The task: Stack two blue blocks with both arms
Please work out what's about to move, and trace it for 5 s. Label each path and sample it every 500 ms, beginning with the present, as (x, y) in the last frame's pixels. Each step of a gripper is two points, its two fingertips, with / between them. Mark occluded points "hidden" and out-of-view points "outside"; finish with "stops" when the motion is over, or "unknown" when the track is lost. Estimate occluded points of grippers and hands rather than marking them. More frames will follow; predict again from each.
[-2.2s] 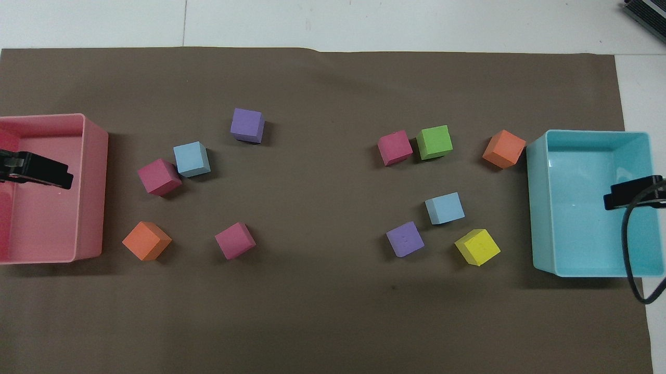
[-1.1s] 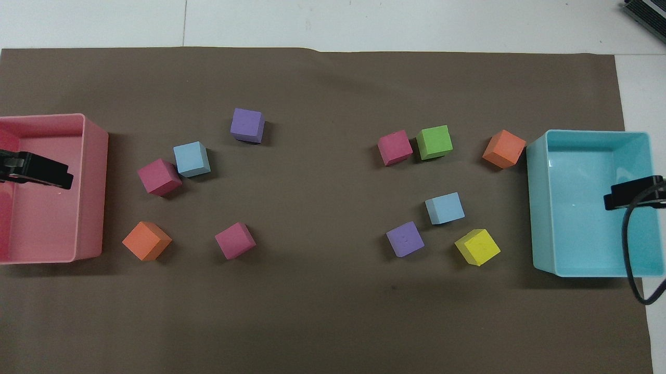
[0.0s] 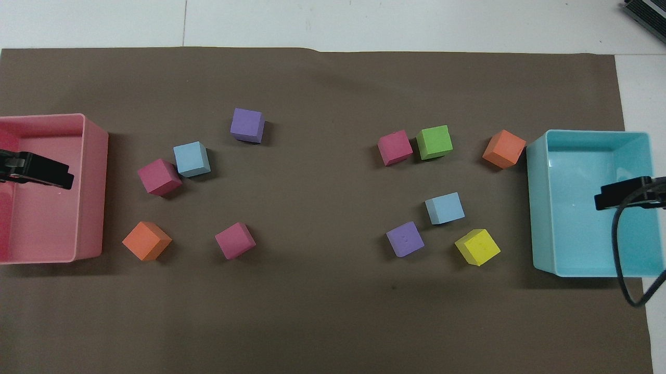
robot's right gripper: (662, 201)/(600, 202) (595, 187)/(537, 189) (522, 167)/(473, 171) (483, 187)/(443, 192) (457, 198)/(422, 207) (463, 197)/(428, 208) (463, 194)/(428, 205) (465, 197)/(431, 207) (463, 204)/(429, 214) (460, 206)/(430, 216) (455, 203)/(433, 209)

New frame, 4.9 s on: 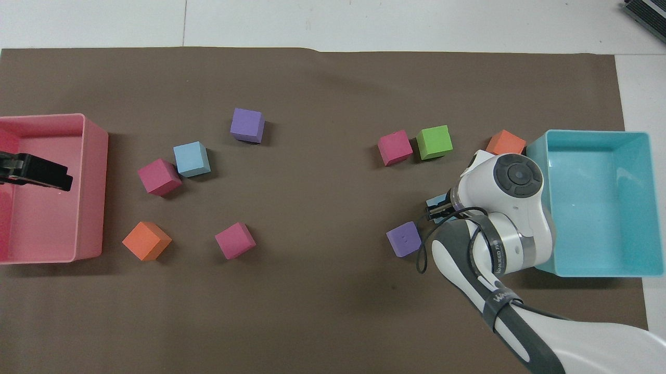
light blue block: (445, 208) (446, 195) (424, 196) hidden hidden hidden hidden hidden hidden (322, 194) (322, 194)
robot's left gripper: (63, 182)/outside (63, 182)/outside (63, 182)/outside (63, 182)/(0, 176) (63, 182)/(0, 176) (63, 182)/(0, 176) (63, 182)/outside (63, 182)/outside (63, 182)/outside (62, 180)/outside (88, 169)/(29, 163)
robot's right gripper: (454, 205)/(433, 212) (463, 195)/(440, 200) (428, 195)/(403, 198) (360, 197)/(335, 197) (335, 193)/(312, 191) (330, 193)/(307, 191) (330, 195)/(308, 196) (332, 197)/(310, 198) (339, 194)/(303, 196) (368, 172)/(327, 170) (397, 177)/(359, 169)

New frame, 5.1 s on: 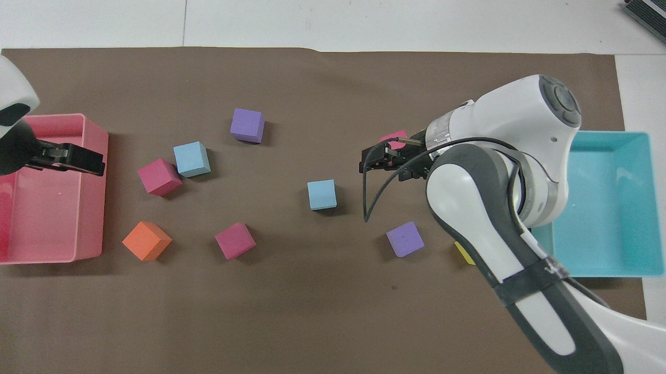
light blue block: (191, 159) (191, 159) (191, 159) (191, 159) (191, 159) (191, 159) (192, 158) (193, 156) (186, 151) (223, 161) (262, 172)
robot's left gripper: (98, 167)/(41, 162) (142, 161)/(92, 161) (185, 147)/(143, 154) (195, 146)/(156, 152) (203, 147)/(165, 153) (209, 155)/(172, 161) (220, 163)/(183, 168) (211, 163)/(189, 166) (200, 156)/(176, 159) (236, 170)/(211, 170) (292, 181)/(267, 181)
robot's right gripper: (398, 176)/(362, 168) (381, 183)/(358, 180) (355, 187)/(353, 187) (347, 191)/(346, 191) stops

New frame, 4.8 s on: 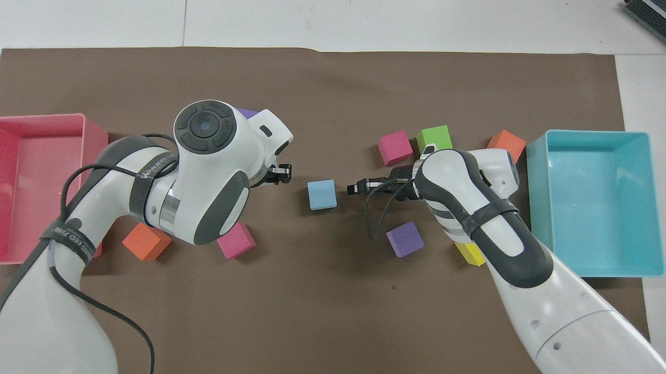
robot's left gripper: (273, 177)/(248, 177) (309, 189)/(284, 189) (329, 198)/(305, 199) (332, 197)/(308, 197) stops

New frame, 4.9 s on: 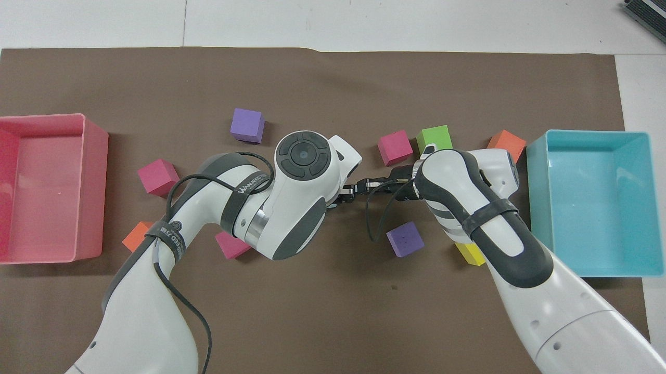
robot's left gripper: (335, 198)/(306, 199) (338, 197)/(308, 197) (335, 197)/(312, 198) (336, 198)/(312, 199) (340, 199)/(309, 200) (341, 194)/(301, 195) (301, 194)/(257, 194) (210, 186)/(160, 182) (125, 167)/(67, 163) (106, 161)/(46, 159) (107, 185)/(47, 183)
robot's right gripper: (348, 190)/(348, 190) (348, 190)/(348, 190) (349, 185)/(349, 185) (350, 186)/(350, 186) (347, 188)/(347, 188) (348, 188)/(347, 188) (358, 182)/(357, 182) (423, 172)/(401, 179) (506, 149)/(469, 164) (572, 147)/(529, 154) (638, 155)/(588, 157)

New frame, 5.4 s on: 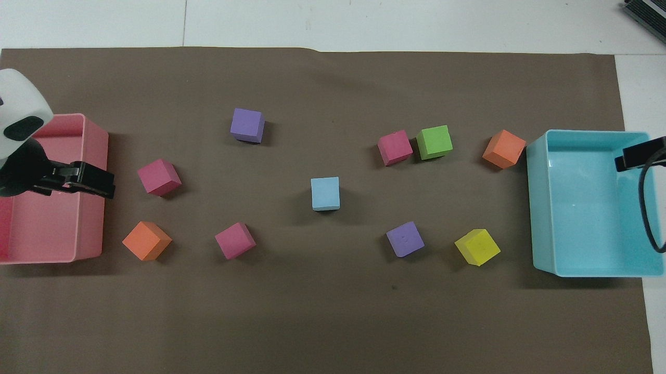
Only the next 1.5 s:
robot's left gripper: (107, 190)/(48, 187) (96, 180)/(36, 179) stops
robot's right gripper: outside/(621, 164) outside/(625, 189) outside/(619, 192) outside/(615, 191)

